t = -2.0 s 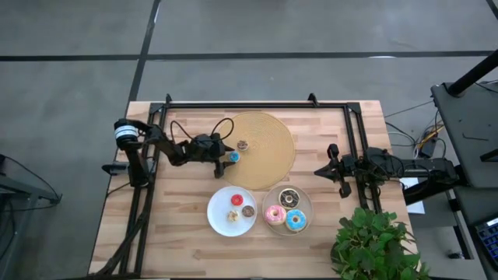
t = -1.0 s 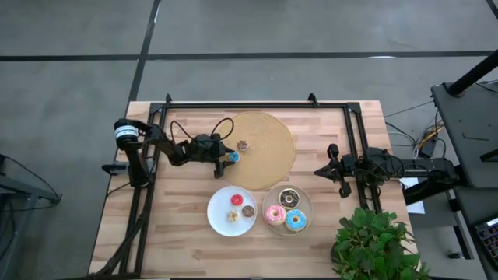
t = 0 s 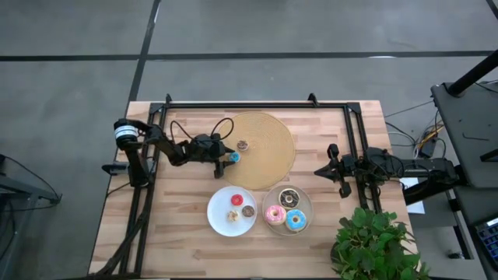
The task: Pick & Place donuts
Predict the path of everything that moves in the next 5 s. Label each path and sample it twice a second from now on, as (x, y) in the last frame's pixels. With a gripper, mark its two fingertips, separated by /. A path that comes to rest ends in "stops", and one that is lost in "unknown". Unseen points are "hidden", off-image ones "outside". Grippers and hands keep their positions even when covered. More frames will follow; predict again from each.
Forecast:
small blue donut: (234, 156) (234, 156) (235, 156) (235, 159) (233, 177) (229, 194) (224, 201) (220, 209) (217, 216) stops
robot's left gripper: (237, 152)/(238, 161) (237, 153)/(238, 161) (238, 150)/(239, 158) (237, 153)/(237, 162) (237, 172)/(235, 181) (233, 191)/(230, 200) (229, 197)/(225, 206) (226, 206)/(221, 215) (222, 215)/(217, 224) stops

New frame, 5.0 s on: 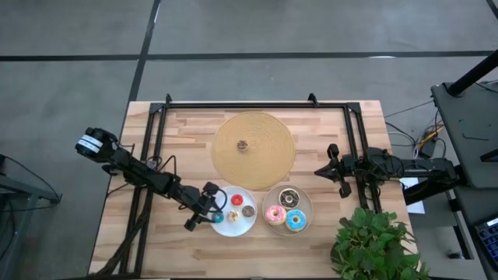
robot's left gripper: (223, 215)/(218, 224) (223, 215)/(218, 224) (224, 215)/(218, 224) (225, 216)/(220, 225) (225, 216)/(220, 225) (225, 215)/(220, 225) (226, 214)/(220, 225) (230, 198)/(225, 210) (237, 173)/(235, 186) (235, 147)/(236, 158) (235, 142)/(237, 152)

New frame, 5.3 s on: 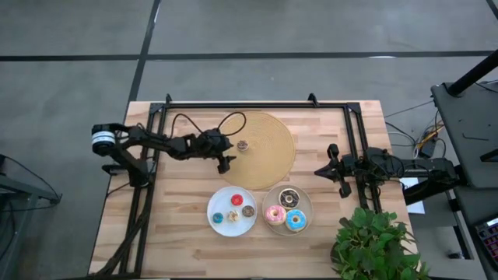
robot's left gripper: (236, 146)/(238, 156) (231, 136)/(235, 145) (231, 139)/(234, 148) (234, 140)/(237, 149) (238, 141)/(240, 150) (241, 138)/(244, 147) (243, 139)/(246, 148) stops

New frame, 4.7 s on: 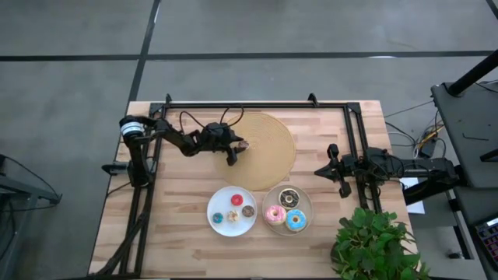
small chocolate sprinkled donut: (244, 145) (244, 148) (241, 157) (230, 183) (223, 200) stops
robot's left gripper: (245, 139)/(247, 147) (246, 143)/(248, 151) (244, 150)/(245, 159) (235, 177)/(233, 186) (227, 196)/(223, 206) (226, 198)/(222, 207) (228, 199)/(224, 208) (228, 200)/(224, 209) (228, 199)/(224, 210) (228, 199)/(224, 210) (227, 195)/(222, 207)

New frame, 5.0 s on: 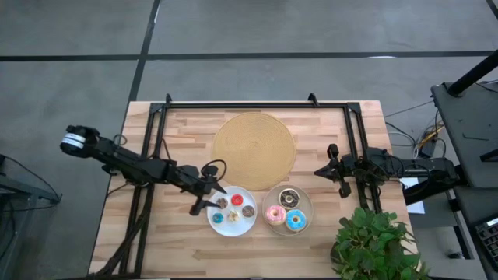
robot's left gripper: (227, 195)/(222, 207) (222, 183)/(219, 193) (219, 176)/(218, 177) (213, 174)/(213, 174) (207, 174)/(207, 174) (203, 172)/(203, 172) (198, 172)/(198, 172) stops

